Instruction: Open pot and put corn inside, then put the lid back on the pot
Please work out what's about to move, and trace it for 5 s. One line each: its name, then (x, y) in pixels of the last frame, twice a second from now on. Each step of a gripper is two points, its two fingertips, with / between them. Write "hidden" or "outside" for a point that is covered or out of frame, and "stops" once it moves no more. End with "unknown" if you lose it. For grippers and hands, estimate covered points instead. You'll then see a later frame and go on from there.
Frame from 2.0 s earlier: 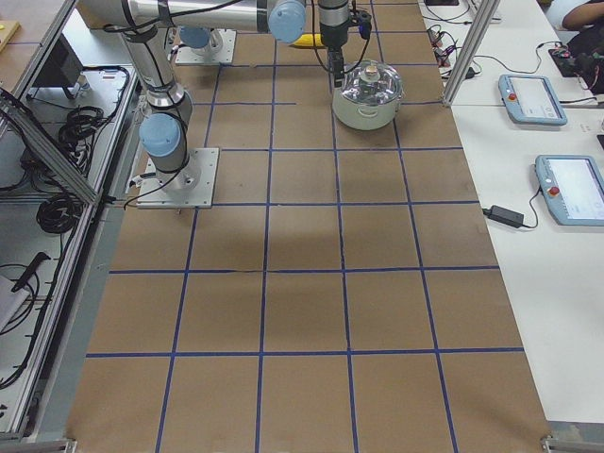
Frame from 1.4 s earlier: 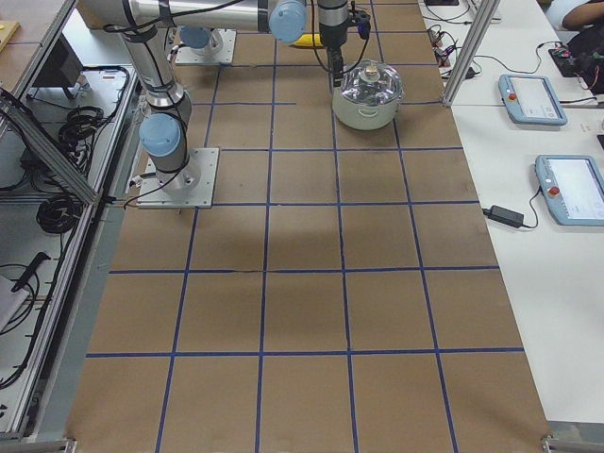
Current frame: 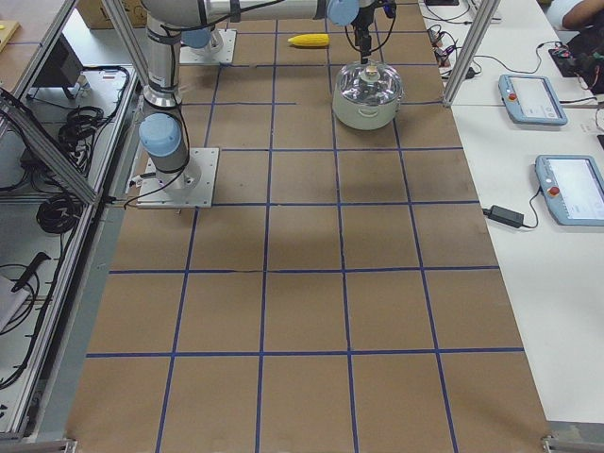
glass pot lid: (369, 82) (369, 82) (369, 82) (369, 82) (369, 82) (369, 82) (369, 82) (370, 80) (372, 75) (377, 74) (392, 92)
robot's right gripper: (358, 48)/(364, 64) (366, 57)/(371, 72) (366, 60)/(372, 75) (363, 63)/(368, 77) (361, 65)/(366, 79) (366, 65)/(371, 79) (369, 69)/(374, 81) (370, 72)/(373, 80) (371, 66)/(375, 74) (380, 60)/(385, 69) (399, 78)/(405, 88)

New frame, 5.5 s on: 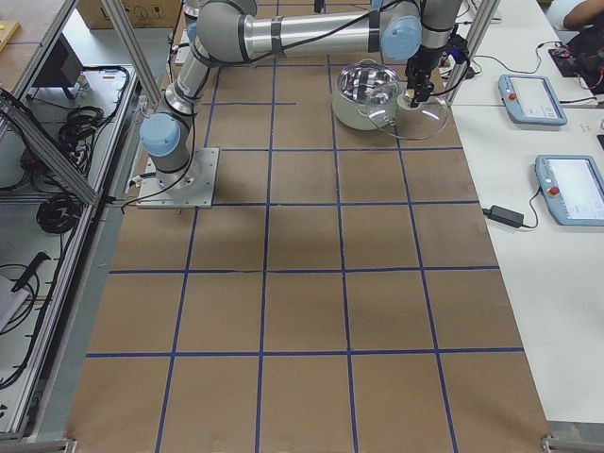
glass pot lid: (408, 110) (409, 117) (409, 118) (409, 118) (410, 119) (410, 119) (410, 120) (411, 120) (412, 119) (411, 115) (406, 96)
yellow corn cob: hidden hidden hidden hidden hidden hidden hidden (366, 70) (367, 86) (368, 98) (368, 98)
robot's left gripper: (321, 8)/(318, 19) (318, 25)/(315, 36) (318, 35)/(316, 45) (320, 36)/(320, 42) (337, 30)/(337, 33) (363, 33)/(363, 36) (380, 54)/(380, 58) (382, 65)/(382, 70) (385, 68)/(385, 77) (387, 47)/(386, 61) (369, 2)/(370, 15)
robot's right gripper: (409, 96)/(414, 107) (410, 104)/(415, 115) (410, 105)/(415, 116) (411, 104)/(415, 116) (412, 106)/(416, 117) (412, 107)/(416, 118) (412, 107)/(416, 118) (412, 107)/(416, 118) (413, 106)/(417, 117) (414, 104)/(418, 115) (408, 84)/(413, 94)

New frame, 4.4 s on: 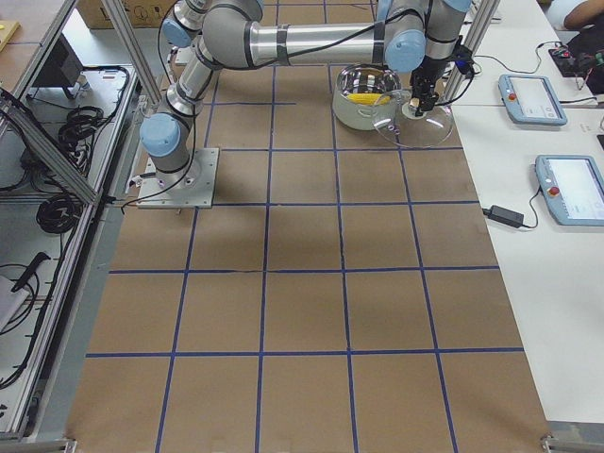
glass pot lid: (412, 119) (407, 100) (399, 85) (384, 77) (377, 76) (375, 76) (373, 76) (371, 79) stops
robot's left gripper: (387, 53)/(387, 67) (374, 10)/(375, 23) outside outside outside outside stops
robot's right gripper: (414, 105)/(418, 116) (410, 88)/(415, 98) (398, 71)/(402, 80) (386, 65)/(389, 73) (381, 64)/(383, 72) (379, 67)/(381, 75) (378, 65)/(380, 73) (372, 66)/(375, 74) (369, 70)/(371, 78) stops

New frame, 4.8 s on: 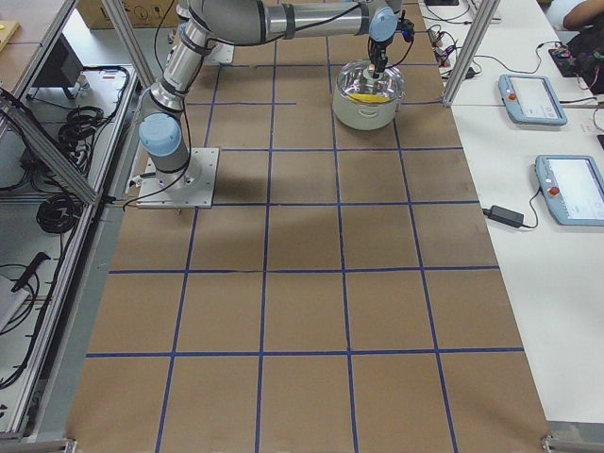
robot's right gripper: (373, 70)/(375, 78) (376, 70)/(378, 78) (377, 71)/(379, 79) (374, 70)/(377, 78) (373, 69)/(375, 77) (373, 71)/(375, 79) (372, 71)/(375, 79) (371, 71)/(374, 79) (370, 72)/(372, 81) (374, 70)/(376, 79) (387, 54)/(391, 71)

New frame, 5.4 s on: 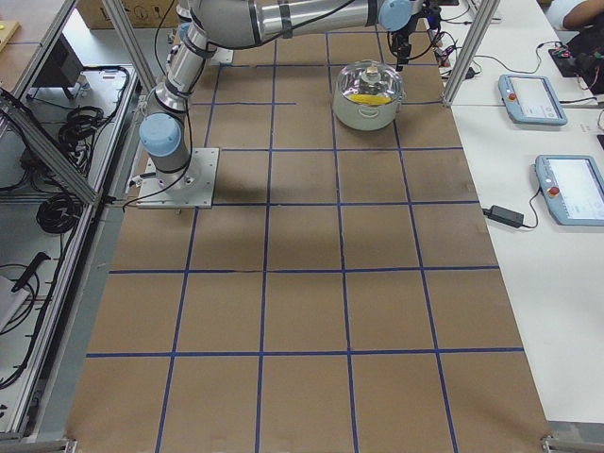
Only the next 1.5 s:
robot's right gripper: (393, 53)/(398, 71) (386, 62)/(393, 81) (360, 59)/(366, 78) (338, 56)/(343, 76)

